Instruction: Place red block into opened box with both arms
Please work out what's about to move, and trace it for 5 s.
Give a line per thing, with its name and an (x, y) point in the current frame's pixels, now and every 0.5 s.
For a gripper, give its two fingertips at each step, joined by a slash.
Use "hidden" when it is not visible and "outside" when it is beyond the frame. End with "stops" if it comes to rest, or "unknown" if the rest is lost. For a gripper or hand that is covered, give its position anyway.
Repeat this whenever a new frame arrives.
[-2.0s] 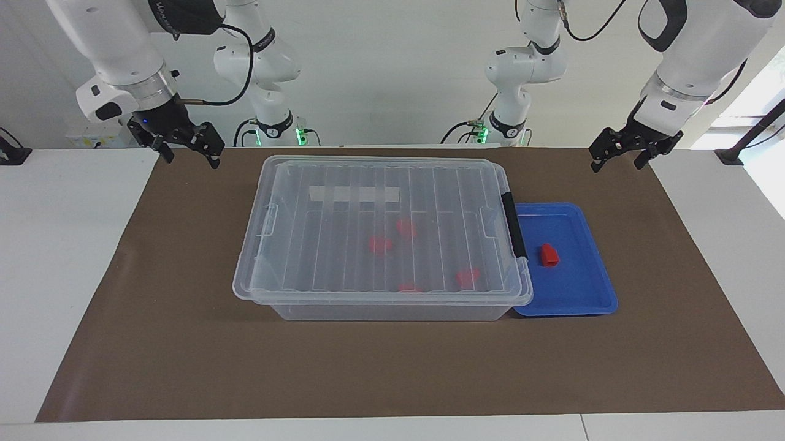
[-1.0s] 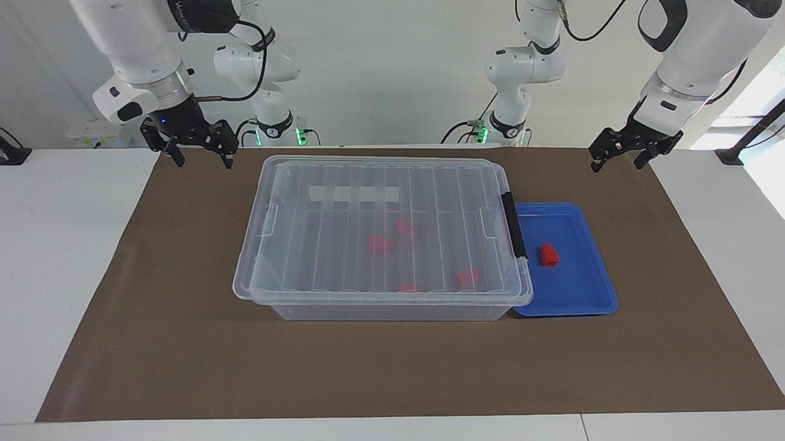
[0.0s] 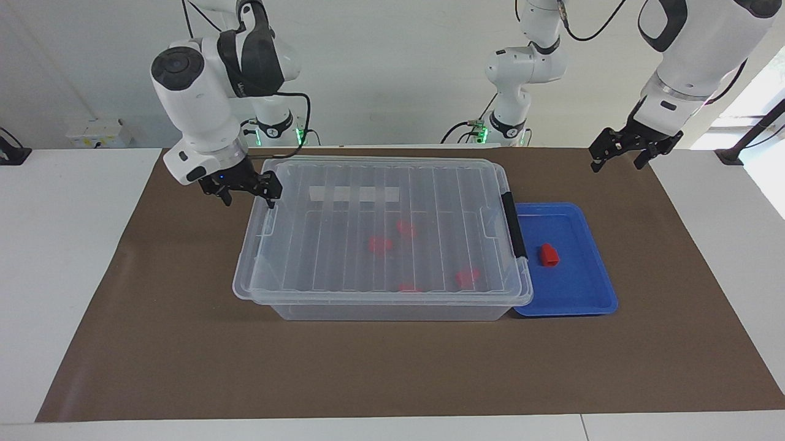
clear plastic lid: (380, 228) (380, 228) (380, 228) (374, 227) (356, 226) (337, 225) (322, 224) (308, 224) (300, 223) (293, 223) (288, 223)
robot's left gripper: (599, 167)/(641, 163) (599, 167)/(641, 163) (599, 167)/(641, 163) (599, 167)/(641, 163) (599, 167)/(640, 163) (594, 191)/(634, 187) (570, 235)/(606, 231) (546, 263)/(579, 261) (541, 259)/(567, 258) (547, 254)/(558, 253) (564, 232)/(577, 230)
robot's right gripper: (230, 201)/(270, 204) (228, 210)/(266, 212) (225, 213)/(263, 215) (216, 214)/(254, 216) (199, 215)/(237, 215) (178, 215)/(217, 214) (164, 216)/(204, 213) (148, 215)/(188, 211) (140, 214)/(180, 210) (135, 215)/(176, 210) (128, 215)/(169, 210)

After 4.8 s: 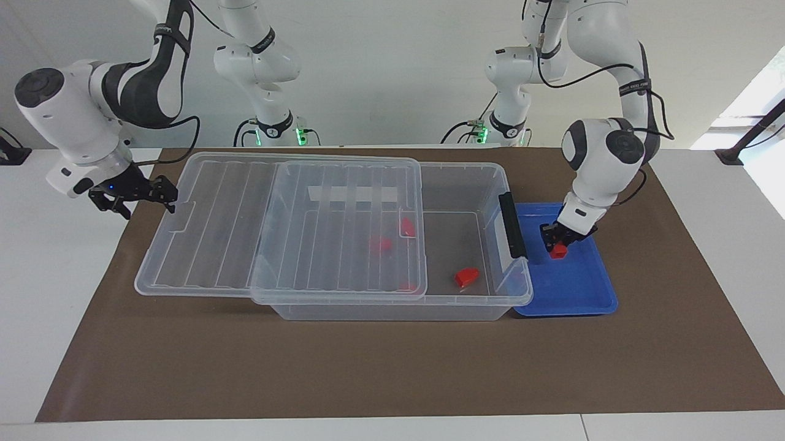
red block: (558, 249) (545, 228) (520, 214) (472, 219) (447, 233) (443, 241) stops
robot's left gripper: (554, 247)/(566, 245) (569, 216)/(583, 214) (499, 213)/(512, 211) (444, 227)/(456, 226) (438, 240)/(450, 237) (434, 240)/(459, 235) (460, 218)/(492, 209) (531, 191)/(566, 182) (589, 182)/(628, 173) (598, 181)/(638, 173) (597, 180)/(637, 173)
robot's right gripper: (129, 215)/(170, 210) (126, 215)/(167, 209) (123, 213)/(165, 207) (103, 194)/(148, 188) (77, 185)/(123, 182) (79, 181)/(125, 179) (115, 172)/(162, 171) (111, 174)/(158, 173) (91, 198)/(136, 197) (121, 217)/(134, 217) (145, 222)/(145, 222)

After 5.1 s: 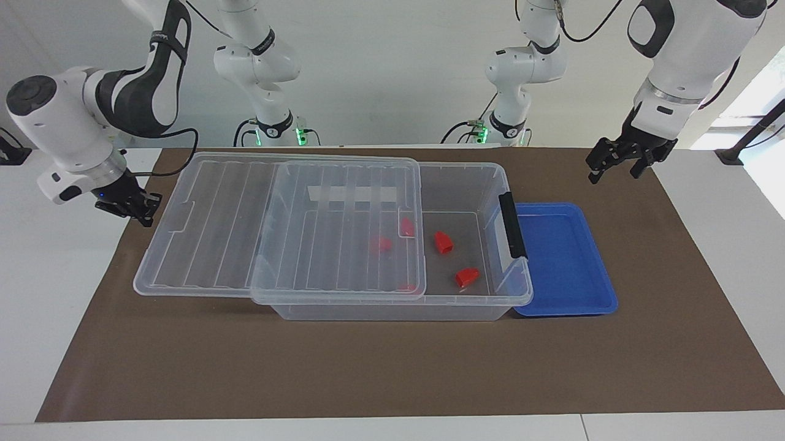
clear plastic lid: (287, 223) (288, 223) (305, 224) (326, 225) (346, 225) (361, 225) (369, 225) (378, 226) (388, 227) stops
robot's right gripper: (147, 223)/(147, 223) (159, 226)/(159, 226) (176, 229)/(177, 229) (199, 234)/(199, 234) (212, 234)/(213, 234) (227, 235)/(227, 235) (237, 235)/(238, 235) (244, 234)/(244, 234) (246, 234)/(253, 234) (223, 225)/(253, 226) (193, 199)/(234, 200)

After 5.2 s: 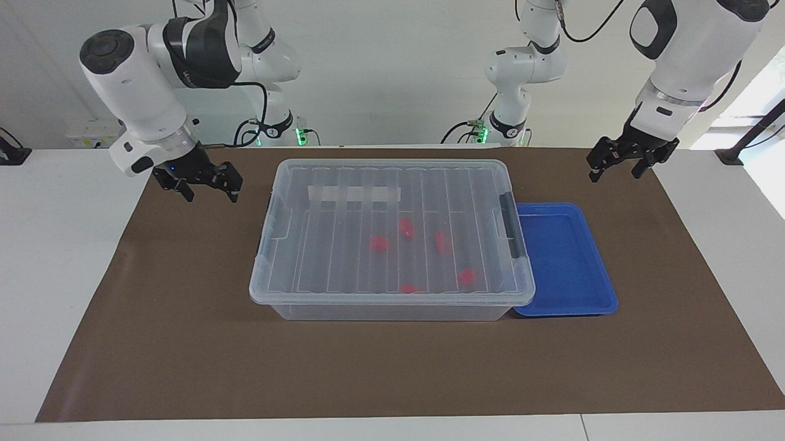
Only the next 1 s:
robot's right gripper: (182, 185)/(224, 187) (168, 164)/(212, 167) (167, 165)/(211, 168)

